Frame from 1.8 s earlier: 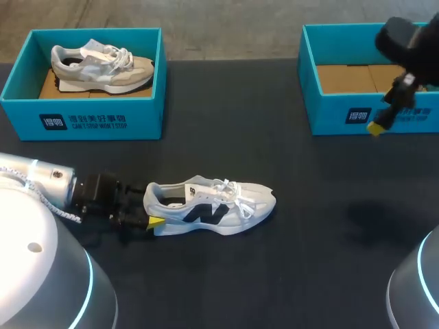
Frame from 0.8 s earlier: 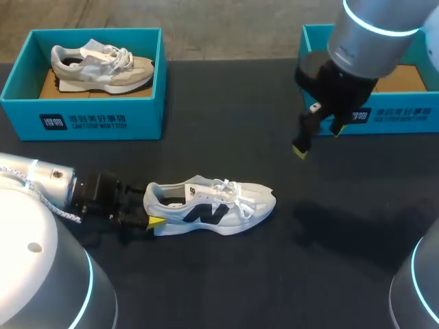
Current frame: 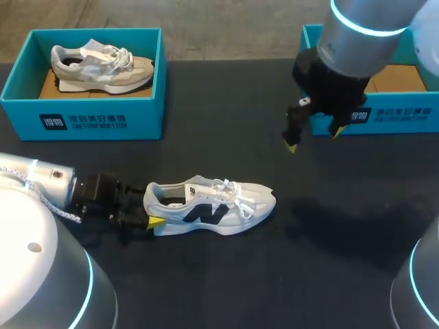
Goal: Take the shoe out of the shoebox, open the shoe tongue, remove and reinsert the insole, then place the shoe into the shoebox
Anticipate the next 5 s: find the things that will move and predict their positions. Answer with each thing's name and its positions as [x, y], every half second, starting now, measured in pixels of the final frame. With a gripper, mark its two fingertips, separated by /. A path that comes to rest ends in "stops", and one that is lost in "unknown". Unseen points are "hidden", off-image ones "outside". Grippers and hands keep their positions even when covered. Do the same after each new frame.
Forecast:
robot's right gripper: [292, 149]/[329, 136] [263, 149]/[303, 142] [237, 165]/[277, 161] [216, 177]/[255, 173] [206, 179]/[245, 174] [203, 177]/[242, 176] [186, 185]/[224, 182] [180, 195]/[217, 188] [180, 201]/[215, 192] [186, 205]/[218, 194] [196, 201]/[227, 188]

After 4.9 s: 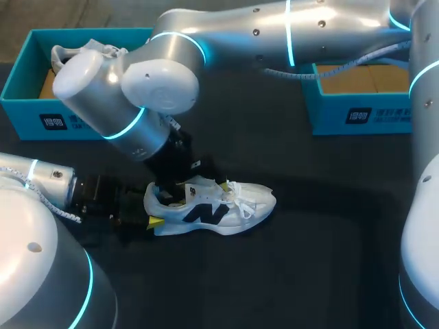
robot's right gripper: [195, 202]/[226, 190] [199, 195]/[231, 183] [206, 187]/[222, 181] [216, 183]/[227, 181] [229, 183]/[230, 183] [246, 185]/[247, 185] [253, 192]/[258, 192] [249, 194]/[264, 193] [244, 186]/[264, 183] [226, 172]/[250, 169] [200, 161]/[209, 158]

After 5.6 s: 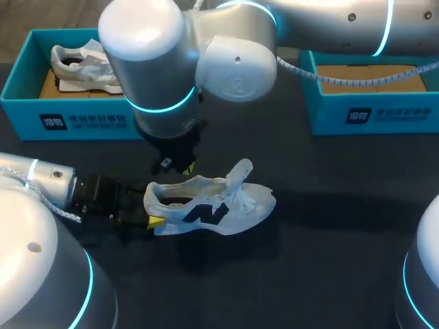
robot's right gripper: [186, 172]/[186, 172] [184, 178]/[184, 178] [183, 180]/[183, 180] [185, 190]/[185, 190] [191, 193]/[191, 193] [199, 200]/[199, 200] [197, 196]/[197, 196] [196, 199]/[196, 199] [194, 201]/[195, 195] [193, 207]/[194, 198] [197, 211]/[198, 205]

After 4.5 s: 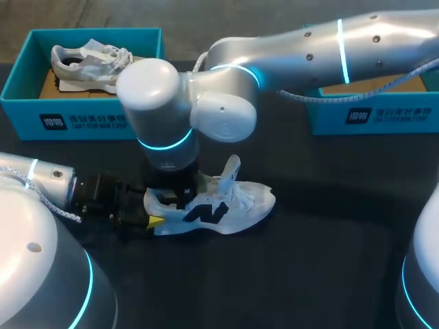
black insole: [209, 208] [209, 208] [210, 207] [211, 205] [211, 204] [210, 202] [209, 201] [207, 198] [205, 195] stops
robot's right gripper: [193, 207]/[194, 198] [197, 211]/[198, 205] [200, 211]/[200, 211] [207, 210]/[207, 210] [205, 204]/[205, 204] [200, 198]/[200, 198] [200, 194]/[200, 194] [196, 184]/[196, 184] [188, 179]/[188, 179] [182, 174]/[182, 174] [184, 175]/[183, 174]

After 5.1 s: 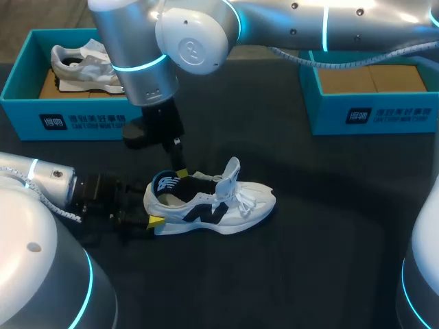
black insole: [204, 195] [204, 195] [204, 195] [204, 195] [204, 195] [204, 195] [204, 194] [201, 190] [193, 181] [182, 164] [172, 132]
robot's right gripper: [184, 176]/[182, 172] [183, 173]/[181, 162] [179, 173]/[179, 160] [179, 179]/[179, 166] [173, 183]/[174, 171] [173, 186]/[174, 175] [175, 182]/[175, 180] [176, 176]/[176, 175] [170, 161]/[170, 160] [158, 143]/[158, 142] [151, 101]/[151, 101]

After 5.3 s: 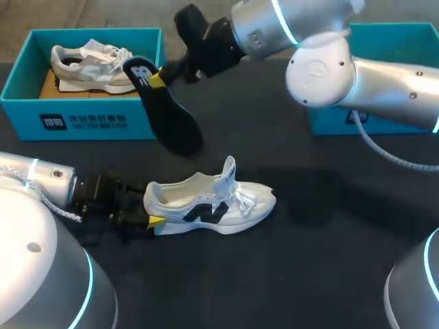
black insole: [166, 110] [167, 108] [172, 96] [182, 68] [189, 40] [200, 45] [207, 50] [213, 55] [225, 62] [248, 76] [261, 84]
robot's right gripper: [150, 82]/[151, 81] [154, 79]/[155, 79] [157, 70]/[157, 70] [174, 27]/[174, 27] outside outside outside [201, 2]/[201, 2] [218, 10]/[219, 10] [247, 24]/[247, 24] [262, 43]/[262, 43]

